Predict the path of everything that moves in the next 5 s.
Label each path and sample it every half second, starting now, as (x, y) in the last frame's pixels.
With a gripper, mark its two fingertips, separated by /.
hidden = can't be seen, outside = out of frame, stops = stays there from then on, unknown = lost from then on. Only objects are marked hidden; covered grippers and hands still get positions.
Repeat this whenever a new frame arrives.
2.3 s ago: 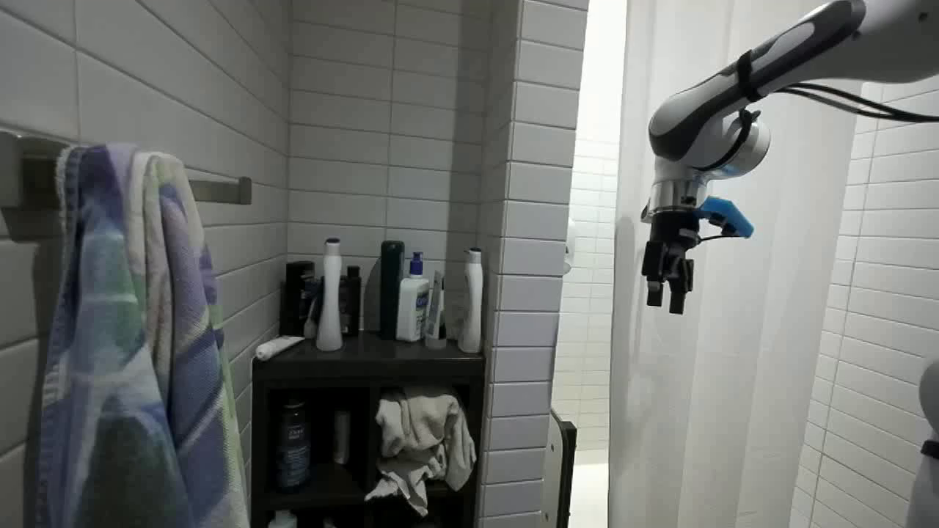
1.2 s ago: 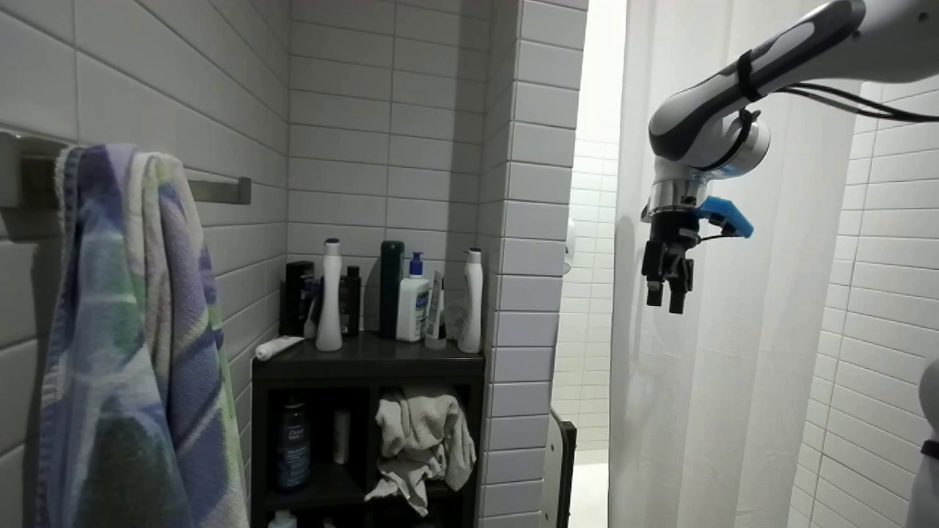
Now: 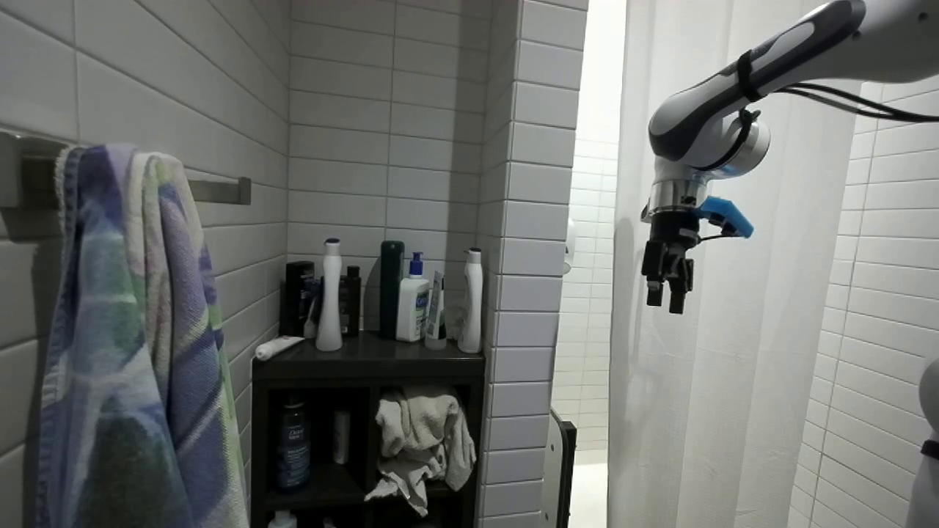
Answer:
gripper: (676, 313)/(656, 306) (657, 324)/(638, 317) (620, 333)/(610, 334) (556, 340)/(544, 357) (515, 326)/(494, 346) (528, 311)/(500, 324) (509, 315)/(480, 326) (474, 295)/(441, 304) (473, 297)/(440, 307) (468, 292)/(435, 303) (443, 280)/(410, 297)

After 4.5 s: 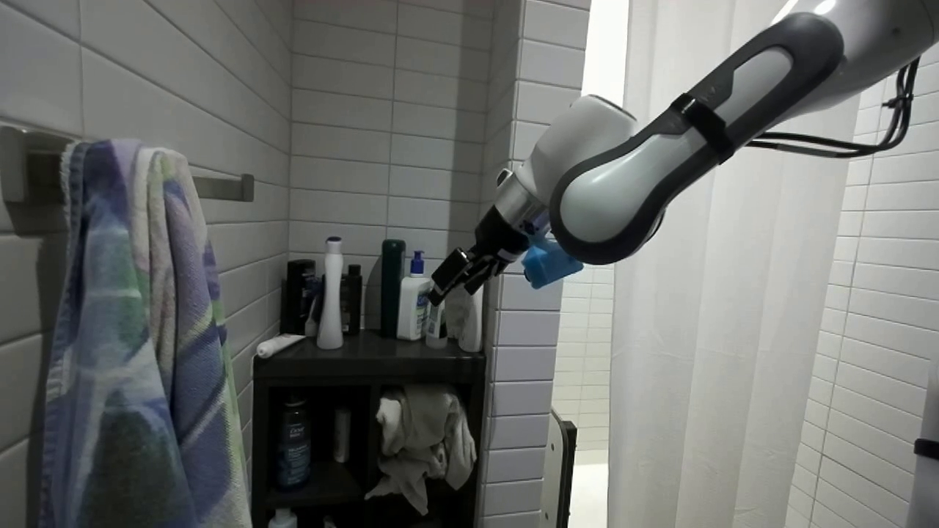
gripper: (467, 291)/(434, 301) (440, 279)/(407, 297) (421, 260)/(388, 281) (422, 260)/(389, 281) (422, 260)/(388, 281) (405, 254)/(366, 271) (413, 250)/(372, 269) (431, 264)/(390, 287) (446, 277)/(404, 300) stops

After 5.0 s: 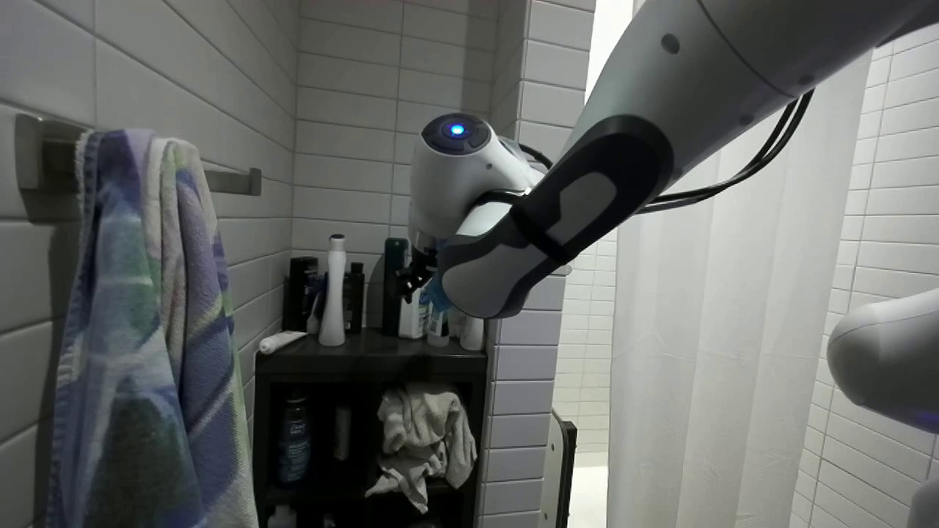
gripper: (451, 278)/(409, 298) (451, 278)/(409, 298) (450, 278)/(407, 297) (446, 285)/(403, 305) (471, 303)/(428, 317) (457, 308)/(413, 318) (460, 306)/(418, 316) (463, 299)/(422, 306) (468, 293)/(427, 296) stops

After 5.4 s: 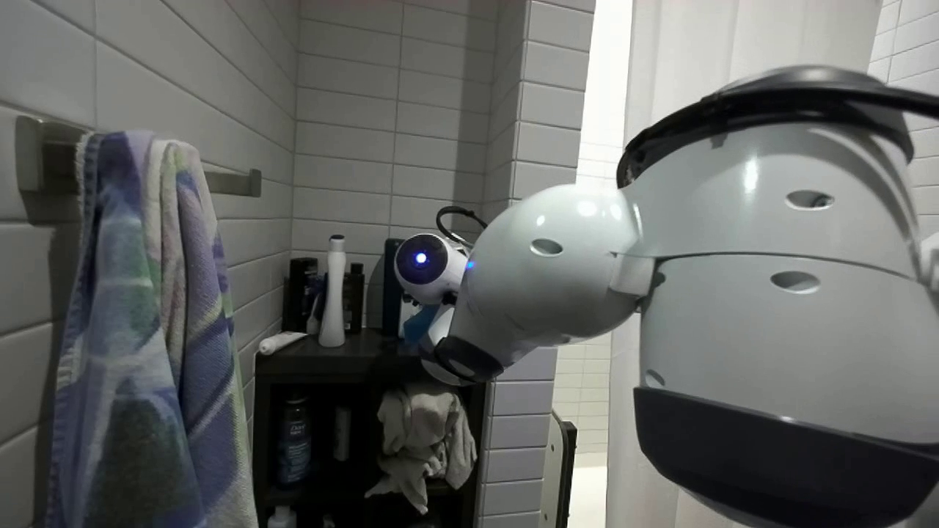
gripper: (463, 295)/(423, 299) (460, 295)/(420, 299) (455, 297)/(416, 300) (455, 298)/(417, 303) (446, 299)/(424, 302) (436, 300)/(431, 301) (436, 300)/(431, 301) (432, 288)/(427, 288) (428, 283)/(423, 284) (416, 277)/(411, 279) (407, 293)/(401, 296)

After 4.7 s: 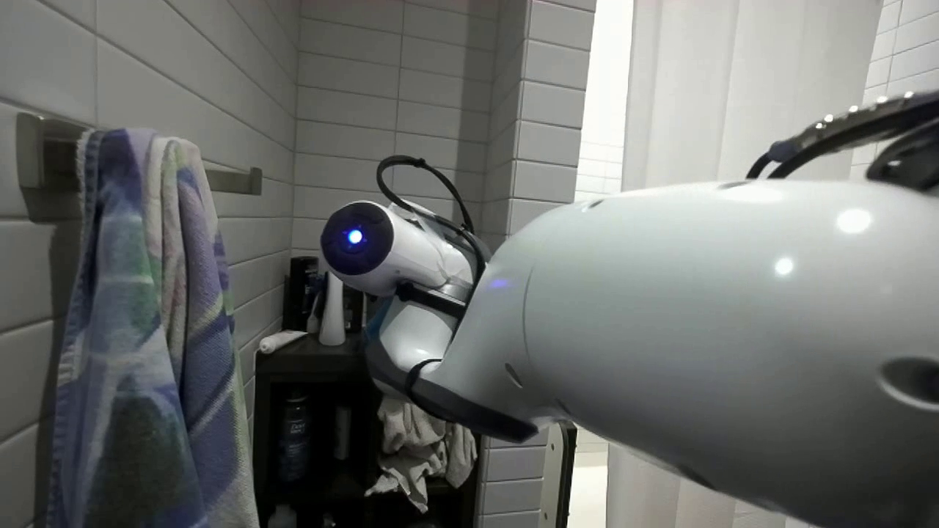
gripper: (412, 281)/(407, 283) (407, 296)/(402, 298) (401, 313)/(395, 316) (380, 338)/(374, 341) (388, 368)/(382, 371) (395, 384)/(390, 387) (364, 396)/(357, 399) (362, 402)/(356, 405) (366, 402)/(360, 405) (357, 415)/(351, 418) (362, 422)/(356, 425)

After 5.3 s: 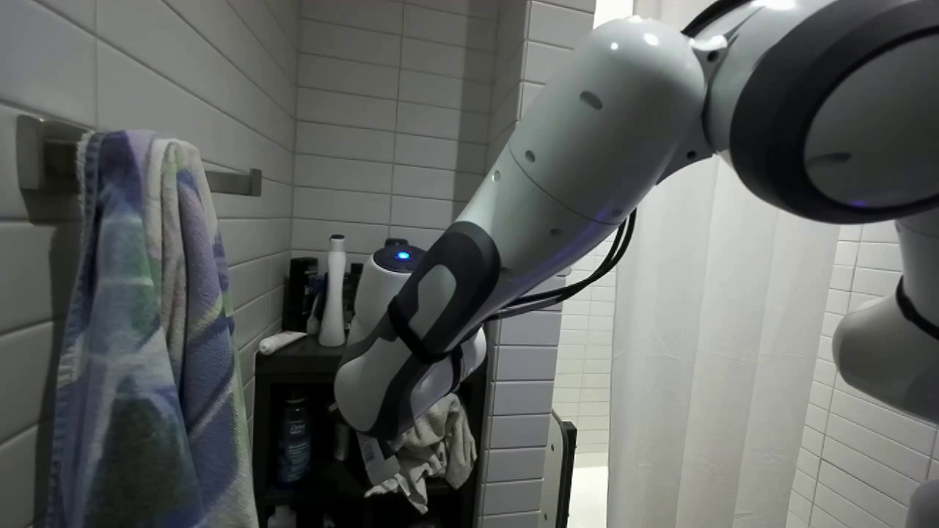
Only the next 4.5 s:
white cream tube: (373, 440) (366, 452) (372, 462) (372, 445) (362, 441) (352, 453) (353, 448) (356, 396) (357, 321) (351, 393)
gripper: (364, 422)/(358, 425) (354, 433)/(349, 436) (366, 446)/(361, 450) (363, 429)/(358, 433) (357, 419)/(353, 422) (344, 440)/(338, 443) (345, 451)/(340, 454) (351, 336)/(346, 338) (349, 308)/(344, 310) (344, 376)/(338, 379)

